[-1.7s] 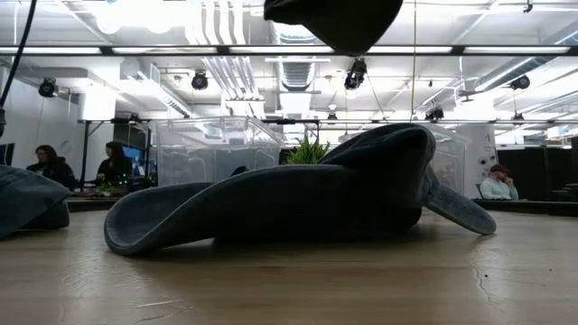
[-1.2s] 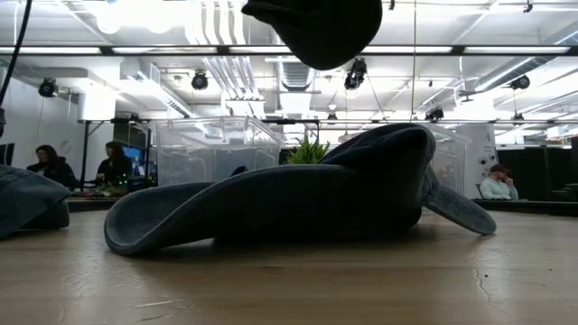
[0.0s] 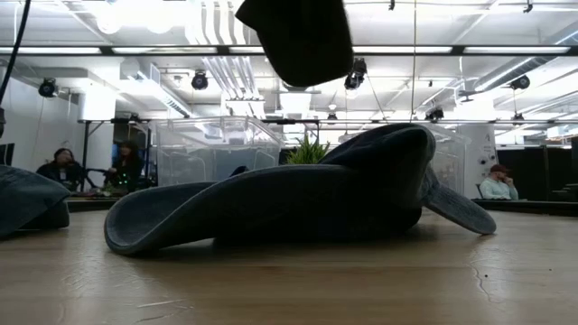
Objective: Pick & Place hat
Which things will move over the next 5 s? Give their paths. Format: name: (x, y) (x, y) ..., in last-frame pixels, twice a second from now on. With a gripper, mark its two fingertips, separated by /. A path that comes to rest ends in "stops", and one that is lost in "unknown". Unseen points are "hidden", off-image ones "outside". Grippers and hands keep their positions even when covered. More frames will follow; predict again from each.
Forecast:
dark olive baseball cap: (297, 23) (298, 23) (308, 23) (338, 23) (376, 26) (387, 40) (395, 66) (404, 96) (411, 121) (415, 143) (409, 145)
robot's right gripper: outside outside/(320, 3) outside outside outside (396, 14)/(396, 14) (404, 43)/(404, 43) (421, 71)/(421, 71) (424, 99)/(424, 99) (425, 117)/(425, 117) (411, 121)/(417, 124)

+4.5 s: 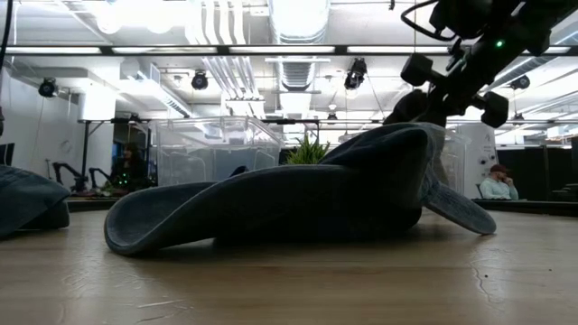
robot's right gripper: (425, 117)/(425, 117) (411, 121)/(417, 124) (399, 107)/(420, 123) (390, 69)/(412, 86) (392, 46)/(403, 55) (388, 48)/(388, 48) (408, 51)/(408, 51) (472, 105)/(481, 110) (454, 132)/(481, 158) (450, 167)/(481, 205) (444, 170)/(468, 213)

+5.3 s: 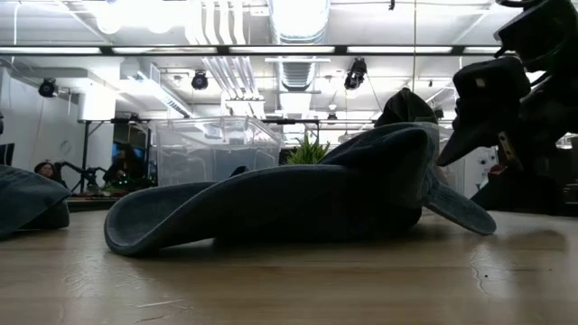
faded blue denim baseball cap: (307, 191) (305, 196) (303, 200) (352, 128) (336, 4) hidden hidden hidden hidden hidden hidden
robot's right gripper: (438, 164)/(460, 207) (426, 173)/(445, 215) (425, 165)/(428, 175) (422, 76)/(422, 76) outside outside outside outside outside outside outside

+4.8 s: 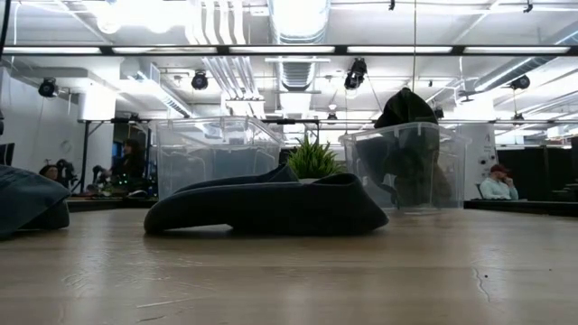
faded blue denim baseball cap: hidden hidden hidden (258, 9) (214, 37) (214, 77) (216, 114) (217, 125) (226, 147) (226, 154) (226, 154)
robot's left gripper: outside outside outside outside outside (231, 38)/(234, 34) (226, 70)/(229, 67) (227, 77)/(230, 74) (240, 98)/(243, 96) (231, 116)/(235, 114) (233, 113)/(238, 110)

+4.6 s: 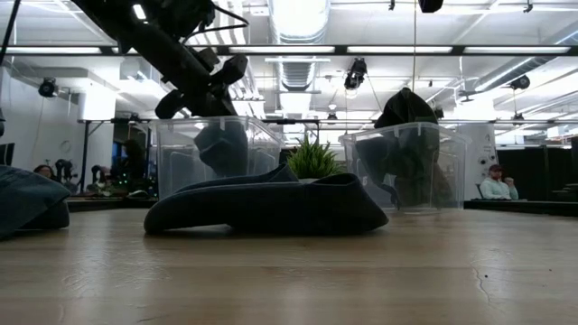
dark navy baseball cap: (269, 204) (269, 204) (269, 204) (269, 204) (269, 204) (269, 204) (270, 204) (275, 196) (305, 155) (378, 79) (344, 38)
robot's left gripper: (231, 115)/(235, 113) (230, 111)/(236, 107) (220, 83)/(232, 70) (219, 34)/(228, 14) (217, 36)/(225, 16) (218, 32)/(225, 10) (219, 32)/(225, 10) (220, 29)/(227, 7) (224, 21)/outside outside outside
robot's right gripper: outside outside outside outside/(401, 23) (365, 130)/(396, 165) (342, 184)/(387, 225) (345, 202)/(379, 229) (369, 220)/(370, 221) (375, 104)/(375, 104) outside outside

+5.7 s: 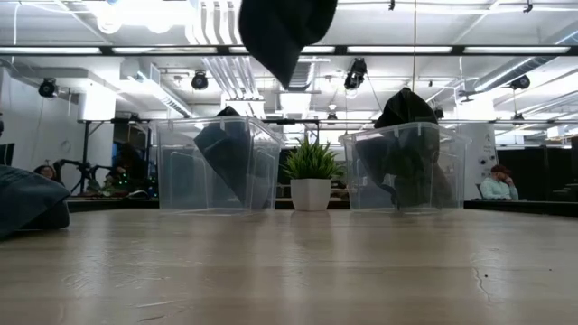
dark navy baseball cap: (286, 20) (297, 23) (272, 30) (280, 27) (272, 18) (245, 31) (213, 43) (218, 34) (242, 52) (237, 91) (237, 110)
robot's left gripper: outside outside outside outside outside outside outside outside (237, 0)/(237, 0) (234, 43)/(234, 43) (230, 71)/(230, 71)

